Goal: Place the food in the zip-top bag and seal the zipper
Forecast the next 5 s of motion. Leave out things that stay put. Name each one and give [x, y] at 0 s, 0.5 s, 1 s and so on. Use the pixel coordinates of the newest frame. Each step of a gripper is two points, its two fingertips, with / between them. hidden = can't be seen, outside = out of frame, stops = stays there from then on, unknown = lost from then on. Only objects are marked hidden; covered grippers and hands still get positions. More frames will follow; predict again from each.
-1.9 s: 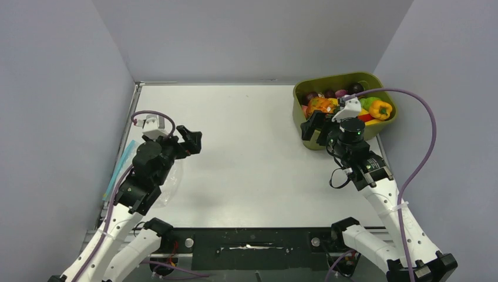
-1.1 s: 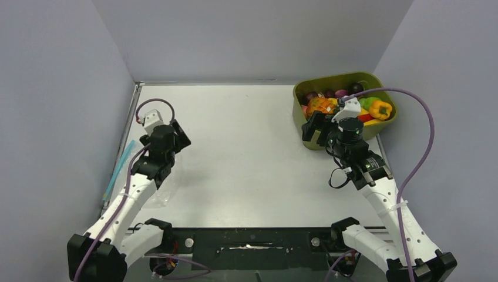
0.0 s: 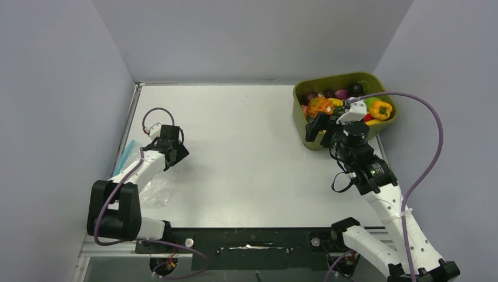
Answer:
clear zip-top bag with blue zipper: [146, 175] [148, 173] [158, 168] [180, 155] [204, 149] [232, 145] [236, 154] [240, 162] [244, 158] [249, 156] [251, 147]
robot's left gripper: [170, 163]/[181, 156] [180, 167]/[186, 164] [192, 162]/[192, 162] [206, 148]/[206, 148] [219, 146]/[219, 146] [230, 161]/[230, 161] [228, 177]/[228, 177] [225, 184]/[225, 184] [227, 173]/[227, 177] [212, 149]/[220, 158] [206, 146]/[215, 151]
robot's right gripper: [307, 125]/[331, 128] [307, 126]/[331, 130] [305, 129]/[328, 132] [296, 135]/[315, 133] [280, 142]/[296, 130] [263, 155]/[273, 138] [258, 157]/[268, 138] [256, 155]/[261, 136] [261, 145]/[261, 145] [274, 142]/[274, 142] [278, 136]/[278, 136]

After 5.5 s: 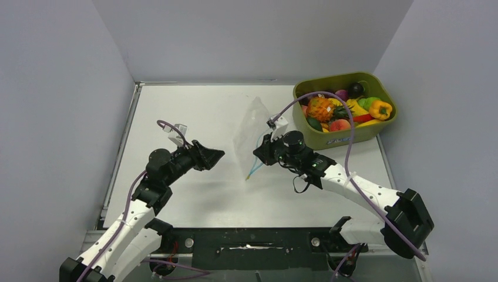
clear zip-top bag with blue zipper: [254, 137] [247, 141] [242, 142] [242, 143] [246, 145] [240, 138] [233, 138] [232, 141] [233, 146] [229, 146] [227, 146]
robot's left gripper: [215, 150]/[223, 151] [220, 151]/[227, 153] [229, 157]/[237, 162] [229, 157]/[239, 163] [234, 160]/[234, 160] [227, 153]/[227, 153] [225, 155]/[225, 155] [226, 156]/[226, 156] [218, 153]/[228, 155] [225, 148]/[237, 152] [223, 148]/[223, 148]
robot's right gripper: [256, 151]/[256, 151] [247, 153]/[247, 153] [243, 150]/[243, 150] [242, 149]/[242, 149] [242, 150]/[243, 150] [255, 147]/[260, 150] [251, 149]/[256, 152] [250, 150]/[253, 152] [248, 152]/[248, 152] [241, 149]/[241, 149] [241, 150]/[241, 150]

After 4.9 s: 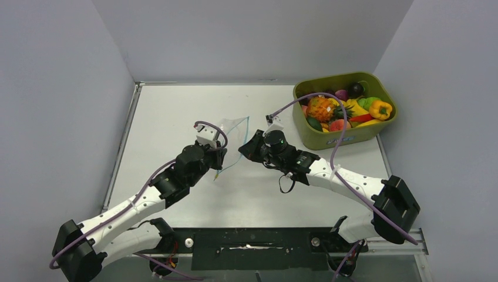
clear zip-top bag with blue zipper: [227, 146] [224, 146] [223, 149] [223, 153] [224, 157] stops
robot's left gripper: [224, 148]/[225, 148] [219, 147]/[219, 147] [217, 149]/[217, 149] [216, 156]/[216, 156] [216, 160]/[216, 160] stops
robot's right gripper: [241, 150]/[241, 150] [244, 155]/[244, 155] [237, 153]/[247, 153] [253, 128]/[274, 124] [297, 109]/[321, 103] [314, 113]/[336, 104] [317, 112]/[336, 100] [319, 115]/[336, 102] [322, 115]/[334, 98] [324, 115]/[333, 97] [327, 111]/[335, 100]

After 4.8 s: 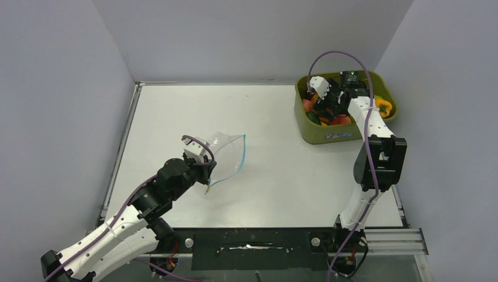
orange toy pineapple: [327, 105] [327, 104] [327, 100] [327, 100] [328, 102] [329, 103] [329, 101] [329, 98] [322, 88] [302, 89] [262, 126]
robot's left gripper: [216, 162]/[216, 162] [215, 161]/[215, 161] [215, 161]/[215, 161] [215, 155]/[215, 155] [217, 151]/[217, 151] [218, 153]/[218, 153] [218, 154]/[218, 154] [217, 154]/[217, 154] [217, 155]/[217, 155] stops
robot's right gripper: [325, 113]/[334, 98] [326, 111]/[334, 100] [330, 105]/[340, 96] [319, 102]/[329, 95] [317, 105]/[338, 94] [336, 108]/[356, 96] [335, 115]/[348, 105] [342, 107]/[346, 105] [333, 101]/[336, 99] [313, 107]/[316, 105] [277, 140]/[279, 138]

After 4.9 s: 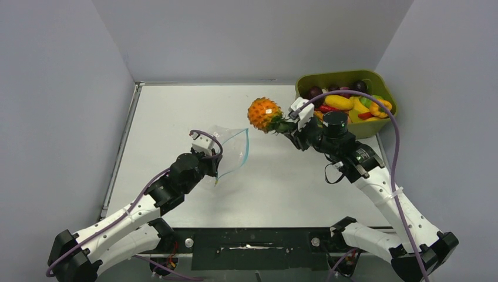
clear zip-top bag with blue zipper: [226, 152] [227, 152] [227, 152] [227, 153] [220, 153] [216, 152] [231, 147] [229, 148] [230, 151] [230, 170] [229, 170]
orange toy pineapple: [269, 117] [248, 146] [247, 156] [242, 158] [237, 155] [234, 151] [243, 145] [237, 143] [232, 142] [233, 164] [232, 164]
robot's left gripper: [221, 154]/[221, 154] [221, 153]/[221, 153] [223, 153]/[223, 153] [229, 155]/[229, 155] [235, 159]/[235, 159] [239, 162]/[239, 162] [234, 161]/[234, 161] [239, 161]/[239, 161] [241, 162]/[241, 162] [238, 161]/[238, 161] [233, 160]/[233, 160]
robot's right gripper: [285, 132]/[287, 129] [261, 162]/[262, 159] [265, 165]/[267, 163] [257, 168]/[259, 165] [250, 166]/[253, 164] [245, 163]/[248, 162] [255, 156]/[257, 156] [245, 157]/[247, 157] [243, 154]/[246, 154] [242, 153]/[250, 154] [245, 153]/[258, 152]

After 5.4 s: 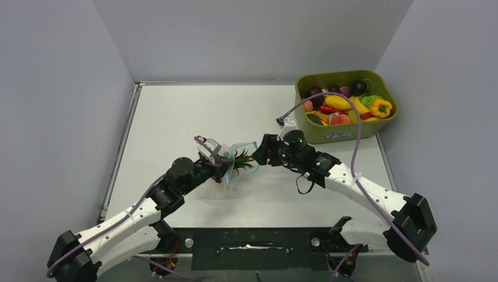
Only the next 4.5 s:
clear zip-top bag with blue zipper: [229, 168] [227, 167] [223, 153] [220, 139] [226, 151] [232, 159] [235, 163] [235, 167] stops
orange toy pineapple: [231, 162] [230, 162] [224, 149] [218, 138] [226, 146] [232, 154] [235, 160] [234, 165] stops
robot's left gripper: [233, 159]/[233, 159] [233, 160]/[233, 160] [225, 137]/[225, 137] [216, 128]/[216, 128] [224, 151]/[224, 151] [227, 156]/[227, 156] [229, 161]/[229, 161] stops
robot's right gripper: [254, 155]/[265, 155] [257, 161]/[257, 162] [245, 132]/[245, 132] [243, 128]/[243, 128] [248, 145]/[249, 145] [253, 139]/[268, 137] [288, 107]/[308, 103] [330, 108]/[342, 106] [355, 117]/[366, 115] [355, 119]/[363, 118]

